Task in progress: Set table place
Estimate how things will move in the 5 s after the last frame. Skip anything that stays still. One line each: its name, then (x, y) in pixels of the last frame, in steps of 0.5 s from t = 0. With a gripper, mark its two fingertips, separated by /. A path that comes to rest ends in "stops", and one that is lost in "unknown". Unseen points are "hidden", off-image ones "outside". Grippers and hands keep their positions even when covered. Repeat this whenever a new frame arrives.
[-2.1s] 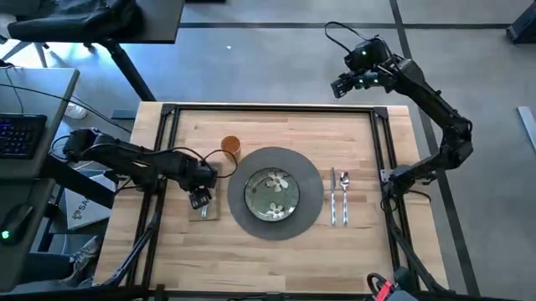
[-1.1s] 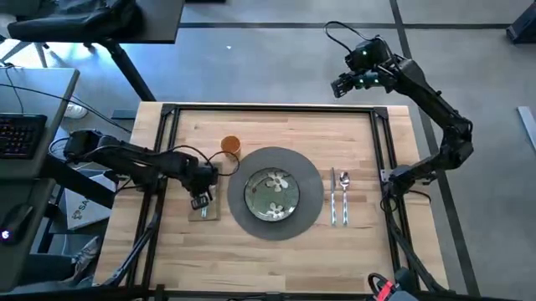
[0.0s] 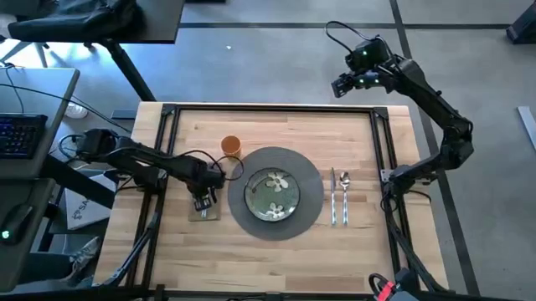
folded gray-brown napkin: (205, 191) (213, 201) (209, 206) (209, 205) (209, 203) (209, 201) (211, 197) stops
silver fork: (207, 191) (214, 202) (211, 207) (210, 206) (210, 203) (210, 201) (212, 198) (212, 196) stops
left gripper: (203, 191)/(212, 189) (210, 201)/(219, 199) (207, 206)/(216, 203) (206, 205)/(215, 202) (205, 203)/(215, 201) (206, 201)/(215, 199) (208, 199)/(217, 196) (208, 195)/(217, 192) (208, 190)/(217, 187) (208, 186)/(216, 182) (201, 158)/(205, 153)
right gripper: (338, 97)/(332, 86) (338, 98)/(333, 87) (338, 99)/(333, 88) (338, 99)/(333, 88) (338, 99)/(333, 88) (338, 99)/(333, 88) (340, 99)/(335, 88) (340, 99)/(335, 87) (340, 99)/(335, 87) (341, 98)/(336, 86) (352, 94)/(351, 84)

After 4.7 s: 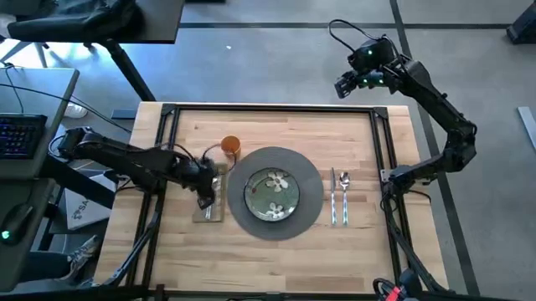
left gripper: (208, 184)/(216, 180) (197, 141)/(198, 136) (186, 98)/(180, 92) (196, 110)/(191, 102) (197, 121)/(193, 114) (208, 133)/(205, 127) (213, 137)/(210, 131) (218, 141)/(216, 135) (220, 142)/(218, 136) (216, 139)/(214, 133) (211, 139)/(210, 134)
right gripper: (341, 98)/(336, 86) (360, 91)/(361, 82) (379, 85)/(385, 78) (376, 89)/(382, 82) (349, 93)/(355, 87) (340, 107)/(348, 101) (345, 113)/(353, 107) (350, 119)/(358, 113) (354, 122)/(361, 115) (354, 120)/(362, 113) (354, 116)/(360, 110)

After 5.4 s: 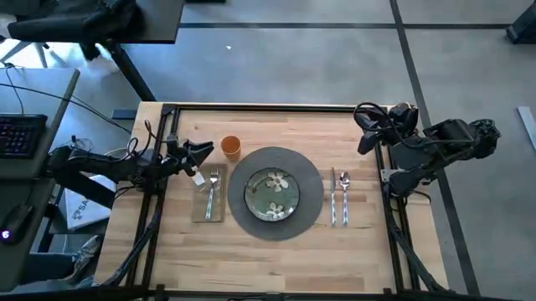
left gripper: (214, 148)/(213, 142) (217, 156)/(215, 150) (218, 169)/(218, 163) (218, 176)/(219, 171) (217, 174)/(219, 169) (215, 148)/(214, 143) (214, 150)/(213, 147) (210, 156)/(211, 152) (214, 159)/(214, 156) (209, 147)/(204, 141) (202, 139)/(197, 134)
right gripper: (354, 115)/(361, 110) (360, 108)/(368, 102) (359, 105)/(367, 99) (358, 105)/(367, 99) (359, 105)/(368, 99) (359, 106)/(367, 100) (359, 107)/(367, 100) (358, 108)/(366, 101) (358, 110)/(365, 103) (355, 108)/(367, 100) (356, 106)/(368, 99)

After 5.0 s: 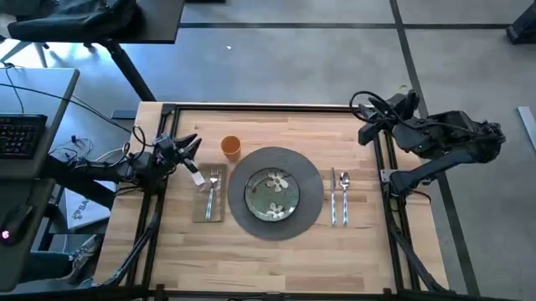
left gripper: (202, 139)/(197, 134) (207, 147)/(204, 141) (209, 158)/(208, 152) (211, 169)/(211, 163) (212, 173)/(213, 167) stops
right gripper: (356, 106)/(368, 99) (344, 110)/(354, 104) (346, 117)/(355, 112) (351, 125)/(360, 120) (353, 127)/(360, 125) (352, 136)/(354, 132) (340, 138)/(343, 135) (332, 146)/(334, 141) (332, 157)/(334, 153) (330, 161)/(333, 156) (332, 162)/(334, 158)

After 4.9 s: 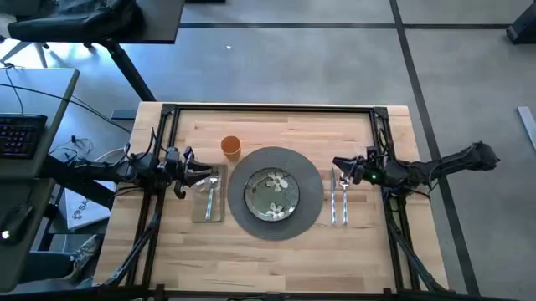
right gripper: (332, 161)/(335, 157) (331, 165)/(332, 161) (328, 177)/(330, 173) (329, 176)/(331, 172) (331, 171)/(334, 165) (333, 166)/(336, 159) (332, 163)/(336, 157) (331, 161)/(335, 156) (331, 162)/(334, 157) (333, 164)/(334, 159) (334, 166)/(333, 161)

